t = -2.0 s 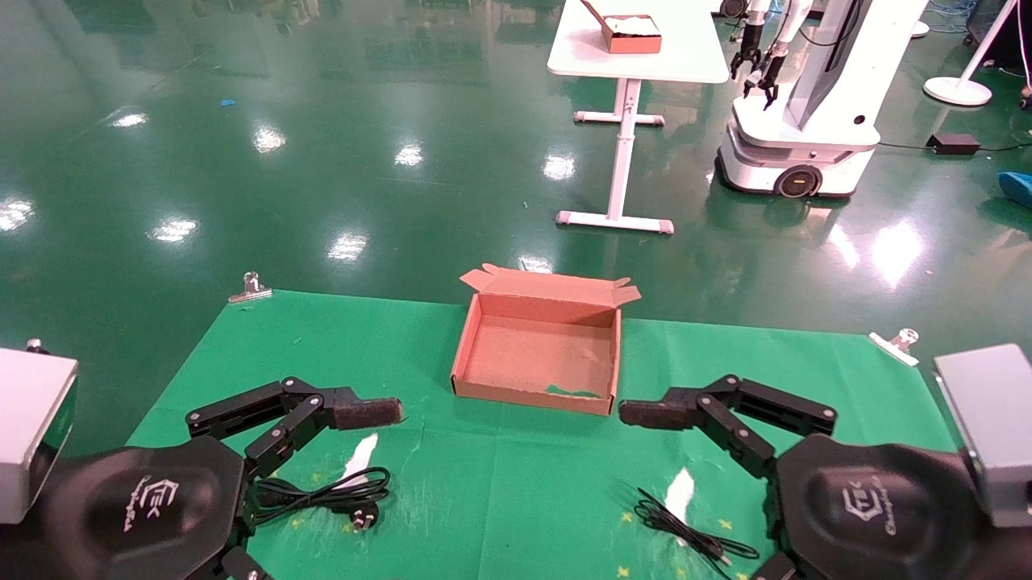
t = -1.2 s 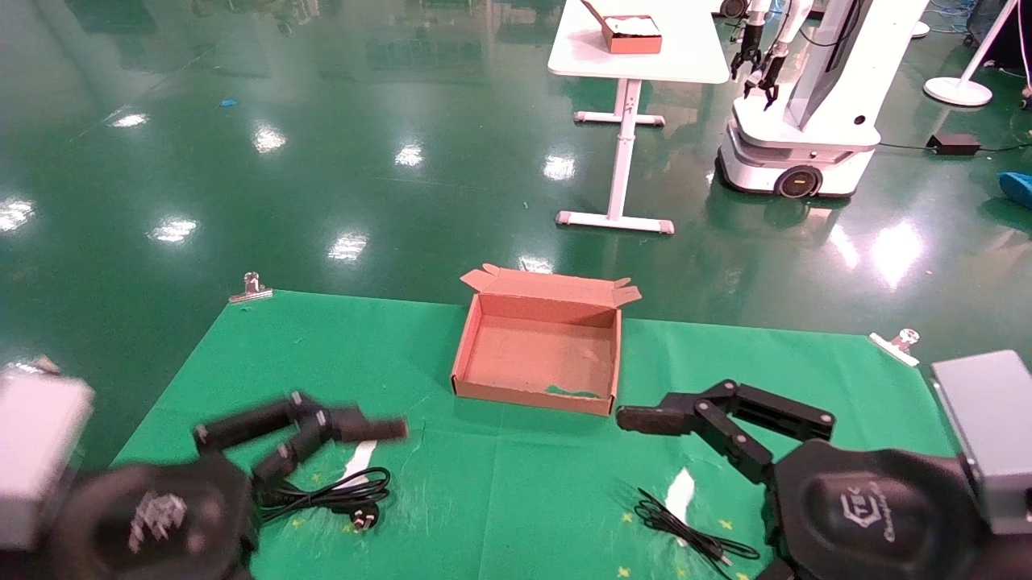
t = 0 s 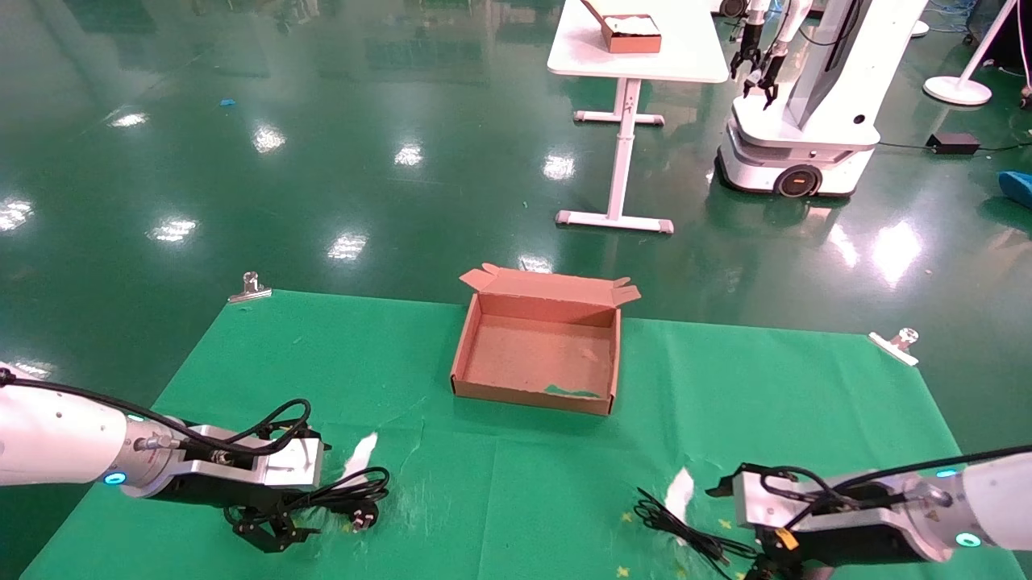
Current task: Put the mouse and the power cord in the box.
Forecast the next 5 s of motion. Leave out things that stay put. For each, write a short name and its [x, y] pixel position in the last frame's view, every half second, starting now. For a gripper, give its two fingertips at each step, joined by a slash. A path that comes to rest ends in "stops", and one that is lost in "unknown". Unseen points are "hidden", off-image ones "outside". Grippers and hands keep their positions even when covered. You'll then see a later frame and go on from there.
black coiled power cord: [318, 498] [318, 498] [318, 498] [318, 499] [319, 503] [331, 461] [410, 197] [393, 227] [376, 258] [439, 294] [550, 323]
black wired mouse: [800, 557] [800, 557] [800, 557] [800, 557] [800, 557] [801, 530] [640, 306] [601, 329] [562, 352] [555, 359] [556, 358]
robot's left gripper: [316, 523]/[329, 458] [303, 531]/[319, 466] [304, 529]/[319, 468] [311, 521]/[322, 477] [318, 508]/[322, 490] [345, 446]/[345, 437] [403, 226]/[399, 218] [369, 179]/[364, 172] [361, 266]/[357, 258] [440, 286]/[438, 279] [547, 337]/[547, 329]
robot's right gripper: [709, 561]/[707, 491] [707, 551]/[704, 483] [705, 546]/[702, 485] [700, 536]/[698, 496] [696, 522]/[695, 509] [704, 437]/[704, 433] [664, 247]/[664, 243] [569, 268]/[569, 265] [556, 330]/[556, 327] [615, 260]/[617, 251] [733, 182]/[740, 140]

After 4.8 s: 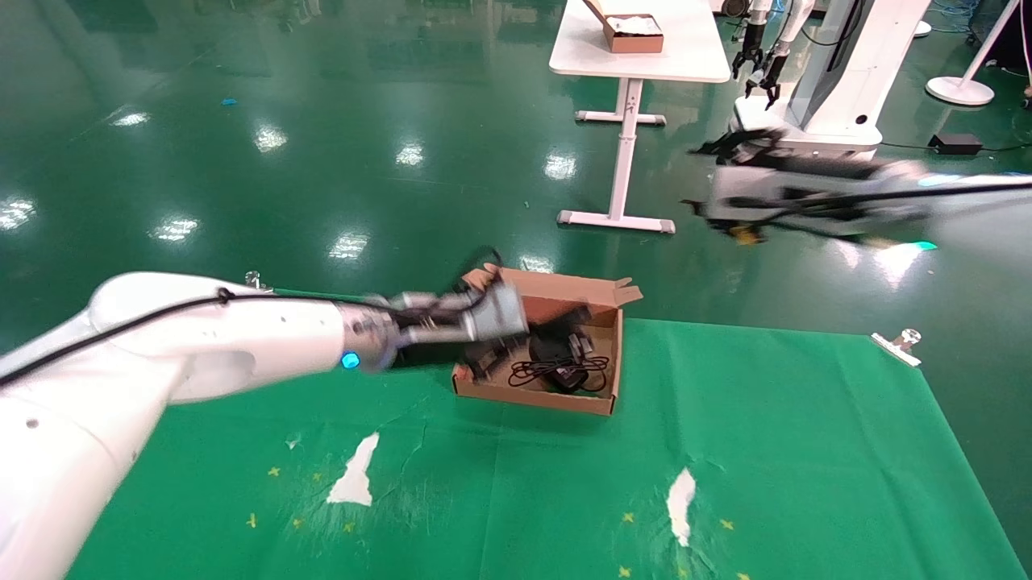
black coiled power cord: [529, 337] [580, 303] [560, 330] [540, 358] stops
robot's left gripper: [517, 326]/[516, 318] [560, 307]/[560, 299] [563, 300]/[562, 288] [564, 364]/[554, 331] [548, 409]/[523, 350] [493, 454]/[468, 368] [402, 557]/[397, 422] outside/[383, 437] [387, 578]/[386, 434] stops
robot's right gripper: [684, 198]/[688, 173] [803, 185]/[816, 119] [827, 206]/[846, 117] [768, 251]/[791, 160] [708, 315]/[732, 221] [662, 401]/[683, 297] [632, 527]/[643, 395] [629, 570]/[635, 426] [630, 558]/[637, 418] stops

